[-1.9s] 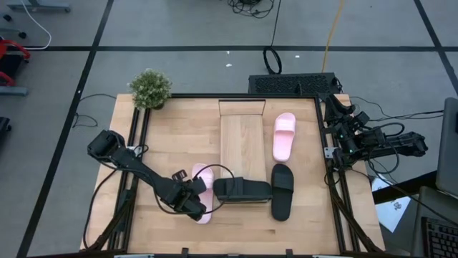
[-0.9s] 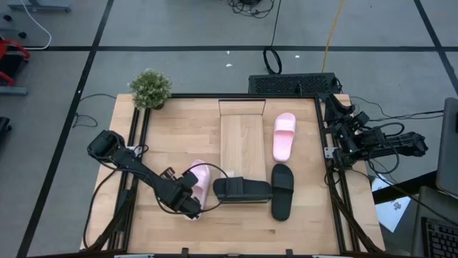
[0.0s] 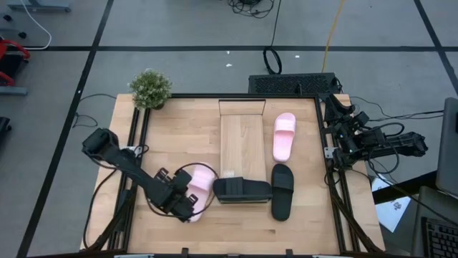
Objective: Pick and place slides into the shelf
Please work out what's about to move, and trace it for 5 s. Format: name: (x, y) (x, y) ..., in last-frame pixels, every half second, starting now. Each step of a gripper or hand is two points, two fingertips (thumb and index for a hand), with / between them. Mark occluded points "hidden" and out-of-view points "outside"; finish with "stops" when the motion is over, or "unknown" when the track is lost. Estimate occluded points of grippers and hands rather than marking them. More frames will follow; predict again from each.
pink slide sandal: (198, 192) (199, 191) (200, 191) (200, 192) (196, 191) (187, 191) (177, 188) (179, 173) (188, 151) (197, 128) (213, 114)
robot's left gripper: (183, 183)/(183, 183) (184, 184)/(187, 187) (191, 184)/(195, 192) (192, 183)/(196, 191) (192, 180)/(196, 187) (170, 179)/(171, 179) (167, 181)/(167, 181) (165, 168)/(165, 168) (177, 143)/(177, 143) (186, 121)/(186, 121) (207, 96)/(207, 96)
robot's right gripper: (327, 98)/(330, 95) (327, 98)/(330, 95) (327, 98)/(330, 95) (327, 98)/(330, 95) (326, 98)/(328, 96) (326, 98)/(328, 96) (326, 98)/(329, 95) (327, 98)/(330, 95) (325, 99)/(328, 96) (299, 123)/(300, 117) (270, 127)/(273, 119)

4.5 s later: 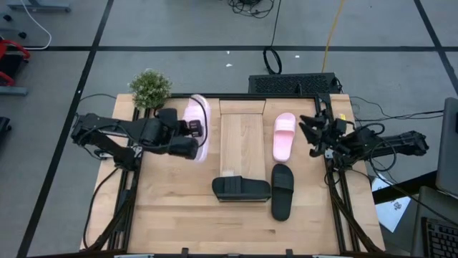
pink slide sandal: (197, 128) (213, 114) (229, 100) (238, 96) (239, 95) (240, 95) stops
robot's left gripper: (186, 121)/(186, 121) (207, 96)/(207, 96) (218, 90)/(218, 90) (227, 88)/(227, 88) (228, 86)/(228, 86) (231, 88)/(231, 88) (232, 88)/(232, 88) stops
robot's right gripper: (299, 123)/(300, 117) (270, 127)/(273, 119) (263, 114)/(270, 103) (254, 112)/(262, 101) (248, 108)/(255, 98) (246, 101)/(253, 92) (247, 98)/(254, 89) (247, 98)/(252, 91) (250, 93)/(252, 90) stops

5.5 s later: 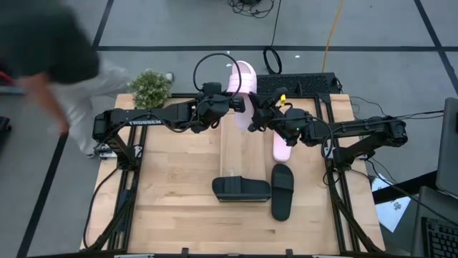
pink slide sandal: (243, 95) (242, 95) (241, 97) (241, 99) (240, 100) (239, 98) (239, 91) (241, 87) (245, 85) (254, 91) (259, 103)
passerby's right hand: (68, 129)/(64, 135) (225, 1)/(229, 3) outside outside (394, 9)/(400, 11) outside outside outside outside outside outside
robot's left gripper: (233, 91)/(233, 91) (232, 92)/(232, 92) (232, 92)/(232, 92) (231, 95)/(231, 95) (230, 95)/(230, 95) (228, 93)/(228, 93) (227, 90)/(227, 90) (236, 89)/(236, 89) (238, 91)/(239, 91) (248, 112)/(251, 114) (232, 124)/(235, 127)
robot's right gripper: (252, 92)/(253, 90) (251, 93)/(255, 88) (248, 96)/(251, 91) (247, 97)/(250, 92) (248, 97)/(250, 92) (247, 94)/(249, 91) (250, 88)/(251, 85) (254, 78)/(255, 76) (257, 73)/(257, 73) (264, 70)/(264, 70) (258, 92)/(258, 92)

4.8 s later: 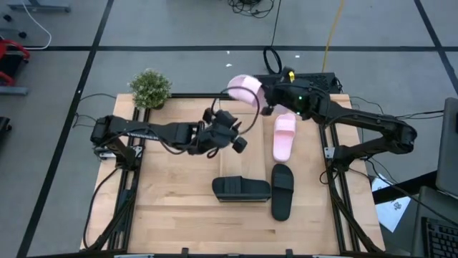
pink slide sandal: (260, 95) (258, 115) (245, 124) (241, 123) stops
robot's left gripper: (239, 118)/(242, 121) (223, 136)/(226, 138) (208, 135)/(211, 138) (204, 126)/(207, 129) stops
robot's right gripper: (259, 82)/(259, 82) (253, 102)/(253, 102) (239, 111)/(239, 111) (232, 114)/(232, 114) (233, 110)/(233, 110) (236, 112)/(236, 112) (237, 113)/(237, 113) (237, 113)/(237, 112) (239, 112)/(239, 111) stops

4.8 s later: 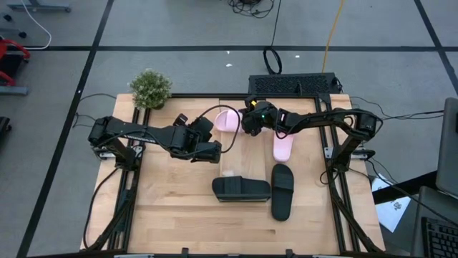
robot's right gripper: (239, 112)/(239, 111) (240, 112)/(239, 108) (240, 110)/(239, 106) (242, 108)/(242, 104) (243, 108)/(243, 104) (243, 109)/(242, 106) (245, 112)/(244, 108) (278, 132)/(278, 128) (289, 140)/(289, 136) (286, 136)/(286, 132) (286, 136)/(287, 132)

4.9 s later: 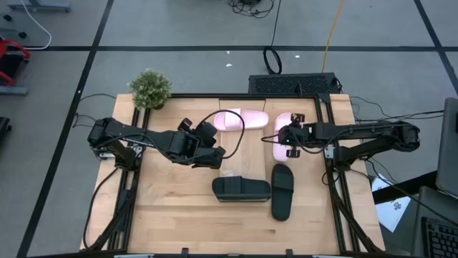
pink slide sandal: (284, 137) (284, 137) (285, 136) (287, 132) (283, 125) (275, 126) (265, 141) (256, 152) (249, 149) (246, 147) (244, 146)
robot's left gripper: (210, 128)/(213, 131) (210, 128)/(213, 131) (210, 128)/(213, 131) (210, 128)/(213, 131) (210, 128)/(213, 131) (203, 128)/(206, 131) (191, 125)/(194, 128) (192, 121)/(196, 124) (207, 128)/(209, 132) (212, 124)/(213, 129) (217, 129)/(218, 133)
robot's right gripper: (285, 135)/(286, 131) (287, 134)/(287, 130) (287, 130)/(288, 128) (292, 122)/(292, 122) (290, 109)/(290, 109) (279, 114)/(279, 114) (263, 136)/(263, 136) (251, 137)/(251, 137) (243, 137)/(243, 137) (240, 133)/(240, 133) (240, 131)/(240, 131)

